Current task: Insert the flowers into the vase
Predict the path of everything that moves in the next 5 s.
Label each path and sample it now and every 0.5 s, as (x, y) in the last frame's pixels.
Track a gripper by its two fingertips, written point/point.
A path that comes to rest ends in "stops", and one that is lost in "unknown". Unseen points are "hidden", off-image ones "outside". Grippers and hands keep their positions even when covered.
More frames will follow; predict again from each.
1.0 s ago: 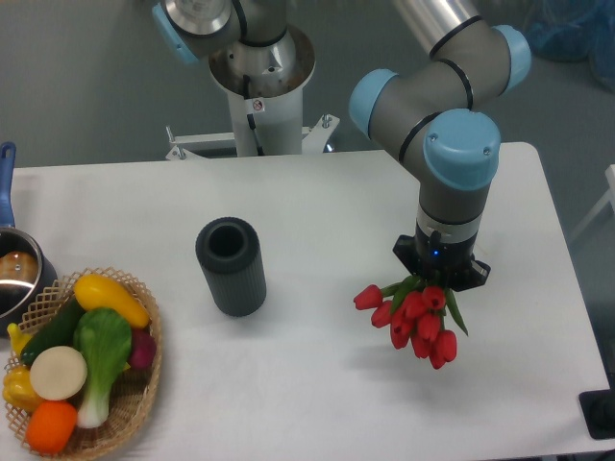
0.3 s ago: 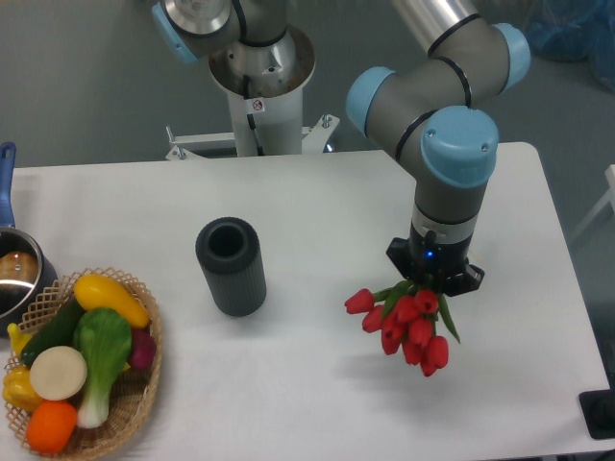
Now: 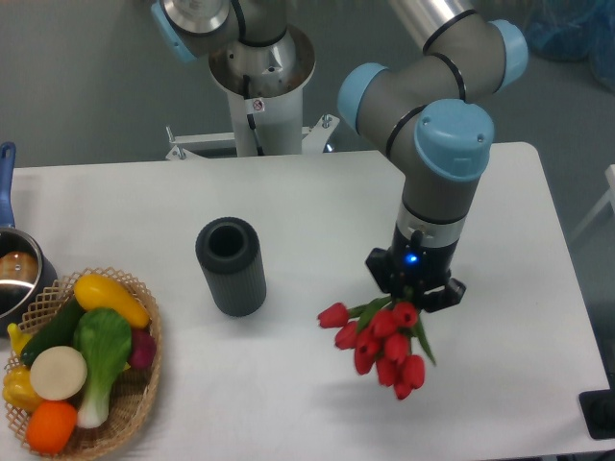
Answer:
red tulip bouquet: (385, 333) (308, 385) (272, 383) (244, 314) (223, 204) (207, 158) (206, 156) (206, 154) (207, 178) (206, 204) (205, 220)
gripper: (408, 308)/(408, 308) (328, 372)/(328, 372) (294, 378)/(294, 378) (261, 327)/(261, 327) (238, 221)/(238, 221) (214, 173)/(214, 172) (216, 160)/(214, 158) (220, 162)/(218, 160) (221, 183)/(219, 181) (217, 213)/(215, 210) (212, 227)/(209, 224)

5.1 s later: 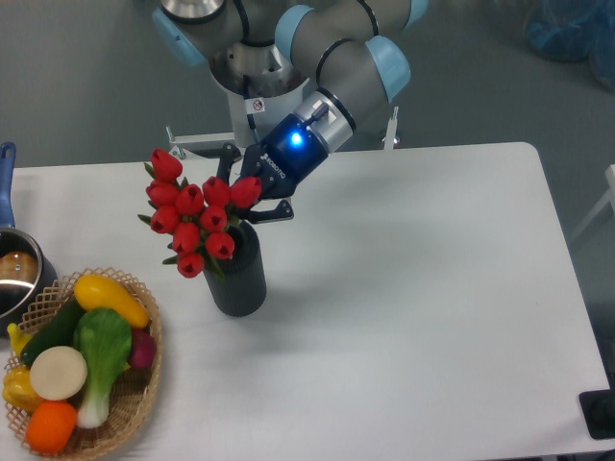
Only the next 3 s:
red tulip bouquet: (205, 223) (202, 231) (200, 233) (209, 231) (216, 233) stops
gripper: (211, 229)/(207, 225) (218, 242)/(204, 227) (241, 248)/(198, 203) (261, 228)/(215, 192) (263, 220)/(218, 186) (315, 197)/(267, 174) (382, 217)/(333, 197)

